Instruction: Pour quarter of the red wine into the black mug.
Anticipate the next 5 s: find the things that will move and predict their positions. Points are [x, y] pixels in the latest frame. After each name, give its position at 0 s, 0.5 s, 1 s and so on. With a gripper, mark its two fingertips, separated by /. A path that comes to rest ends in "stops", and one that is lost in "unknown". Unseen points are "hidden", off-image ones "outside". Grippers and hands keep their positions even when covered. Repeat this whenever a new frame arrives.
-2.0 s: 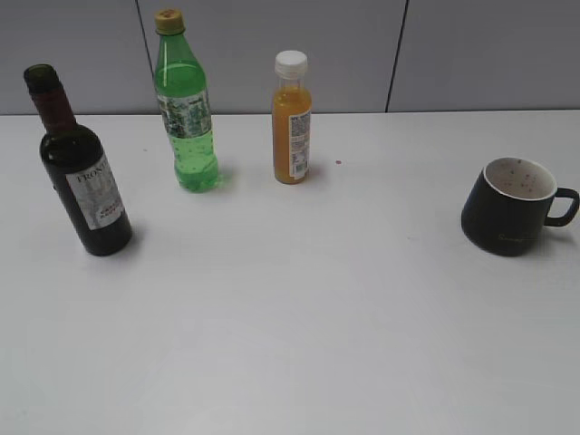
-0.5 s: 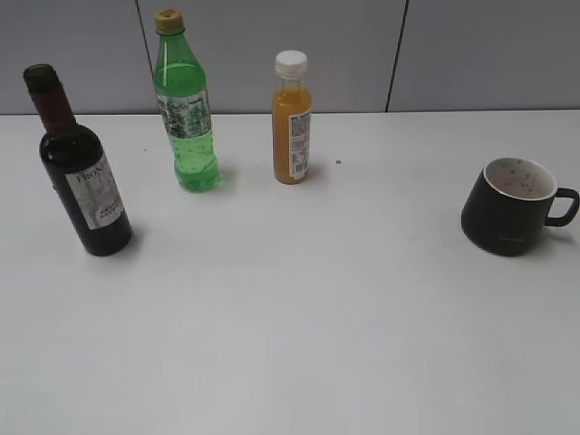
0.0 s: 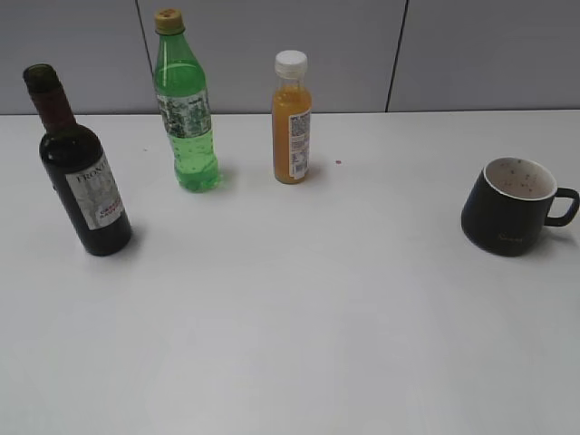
robot's right gripper: outside outside outside outside [578, 213]/outside [578, 211]/outside [578, 206]/outside [566, 211]/outside [562, 207]/outside [561, 200]/outside [554, 197]/outside

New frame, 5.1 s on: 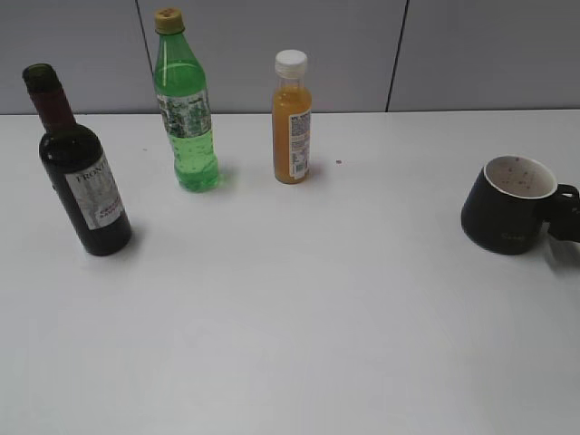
black mug: [514, 205] [518, 206] [522, 210] [498, 184] [408, 176] [327, 199] [276, 238] [274, 248] [271, 259] stops
robot's right gripper: [552, 196]/outside [554, 194]/[574, 191] [558, 189]/[562, 188] [533, 156]/[537, 155] [420, 137]/[422, 134] [317, 159]/[319, 156] [265, 194]/[267, 191] [261, 204]/[262, 201] [263, 213]/[264, 210] [272, 212]/[275, 205] [295, 208]/[299, 193]

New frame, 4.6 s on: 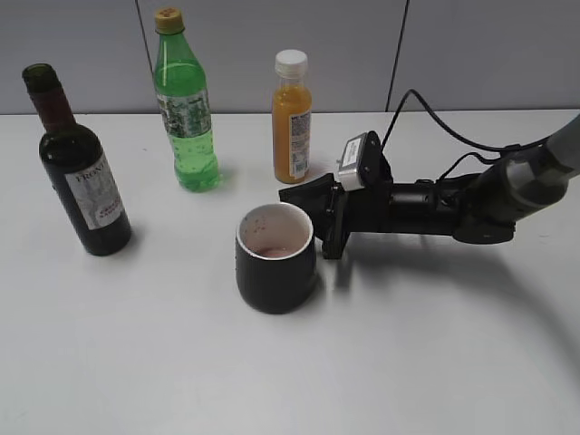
robot's right gripper: [275, 212]/[280, 199] [313, 208]/[316, 194] [374, 178]/[380, 159] [429, 92]/[460, 74] [553, 92]/outside [552, 119]/outside outside outside outside outside outside

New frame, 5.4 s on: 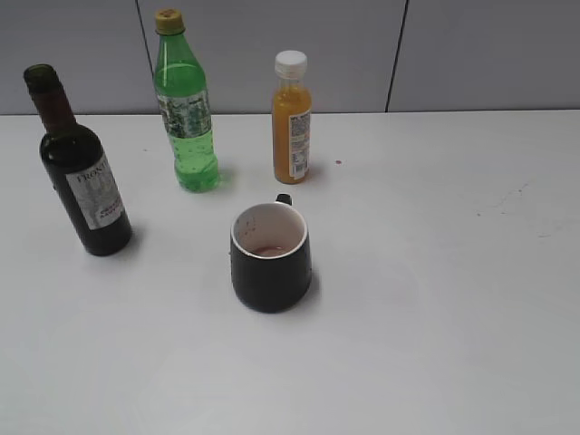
robot's left gripper: outside outside outside outside outside outside [3, 167]/[61, 178] [33, 190]/[86, 199] [37, 200]/[96, 209] [44, 193]/[103, 201] [62, 175]/[118, 182]

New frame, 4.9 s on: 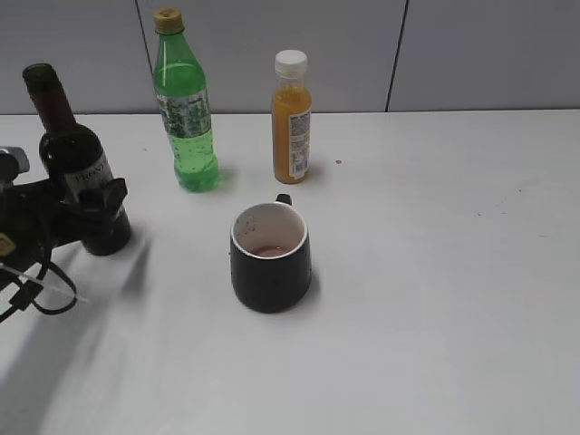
red wine bottle: [80, 168] [80, 167] [83, 163] [83, 158] [93, 147] [123, 153] [140, 166] [142, 175] [142, 184] [137, 188] [138, 192]
robot's left gripper: [60, 179]/[116, 186] [72, 168]/[126, 175] [84, 172]/[127, 179] [84, 170]/[126, 177] [85, 154]/[134, 165] [101, 163]/[153, 181] [105, 172]/[153, 199] [118, 158]/[155, 195] [110, 164]/[139, 205] [109, 161]/[129, 205] [116, 160]/[125, 205]

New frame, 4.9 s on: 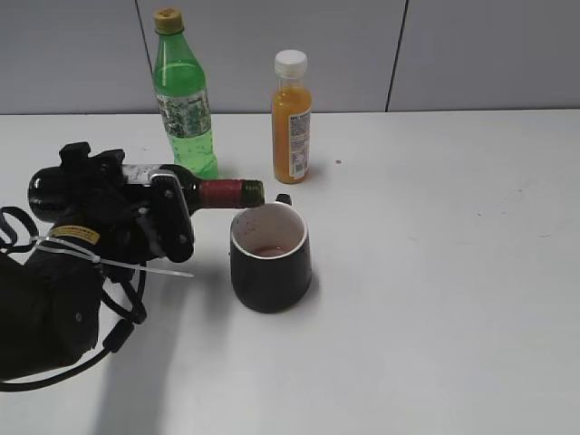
red wine bottle: [138, 192] [139, 193] [139, 193] [150, 192] [159, 187] [150, 166] [92, 138] [97, 155] [102, 173] [105, 180] [105, 180]
robot's left gripper: [114, 160]/[126, 205] [119, 159]/[125, 204] [119, 159]/[125, 204] [121, 156]/[133, 201] [133, 158]/[155, 201] [126, 166]/[172, 191] [86, 156]/[135, 155] [98, 171]/[136, 185] [112, 183]/[147, 199] [106, 168]/[151, 188] [37, 45]/[96, 69]

